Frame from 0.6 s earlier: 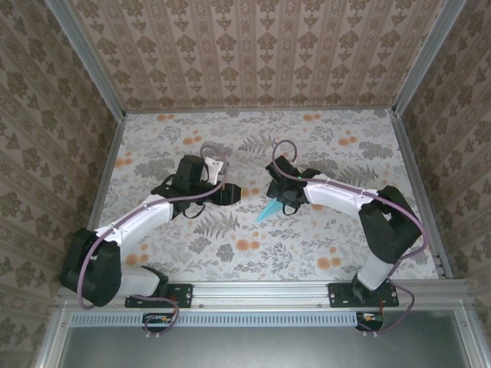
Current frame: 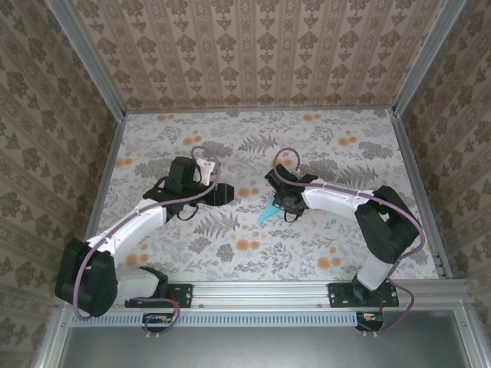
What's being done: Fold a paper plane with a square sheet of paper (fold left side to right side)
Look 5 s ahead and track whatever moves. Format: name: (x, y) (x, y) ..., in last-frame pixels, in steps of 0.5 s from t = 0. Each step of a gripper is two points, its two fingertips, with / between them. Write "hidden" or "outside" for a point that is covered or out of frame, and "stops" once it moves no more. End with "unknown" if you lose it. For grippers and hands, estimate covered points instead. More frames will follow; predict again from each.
blue paper plane: (275, 206) (271, 210) (267, 213) (265, 215) (263, 216) (262, 217) (266, 197) (273, 165) (274, 160) stops
robot's left gripper: (222, 190)/(234, 192) (203, 182)/(218, 183) (201, 187)/(217, 187) (191, 188)/(212, 186) (185, 192)/(207, 189) (184, 192)/(205, 189) (183, 192)/(204, 188) (184, 195)/(205, 192) (185, 197)/(206, 194) (186, 195)/(207, 192) (184, 187)/(205, 183)
robot's right gripper: (285, 203)/(287, 204) (262, 195)/(262, 195) (276, 213)/(281, 214) (274, 205)/(289, 206) (259, 228)/(277, 227) (259, 229)/(271, 228) (269, 215)/(269, 215) (276, 168)/(277, 168) (276, 172)/(278, 172) (274, 174)/(280, 174) (280, 168)/(292, 168)

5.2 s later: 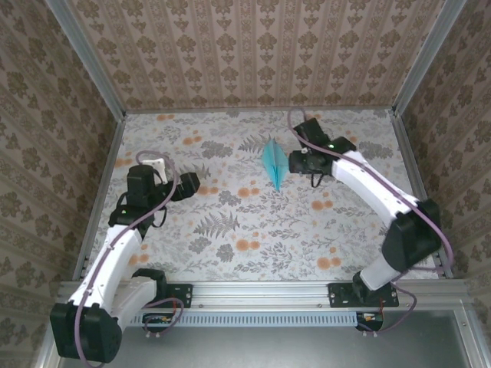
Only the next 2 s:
robot's left gripper: (171, 183)/(194, 177) (130, 187)/(159, 180) (134, 185)/(162, 181) (144, 177)/(172, 177) (153, 174)/(179, 176)
robot's right gripper: (295, 165)/(311, 164) (337, 175)/(366, 181) (333, 173)/(360, 176) (329, 171)/(355, 172) (329, 168)/(356, 169)

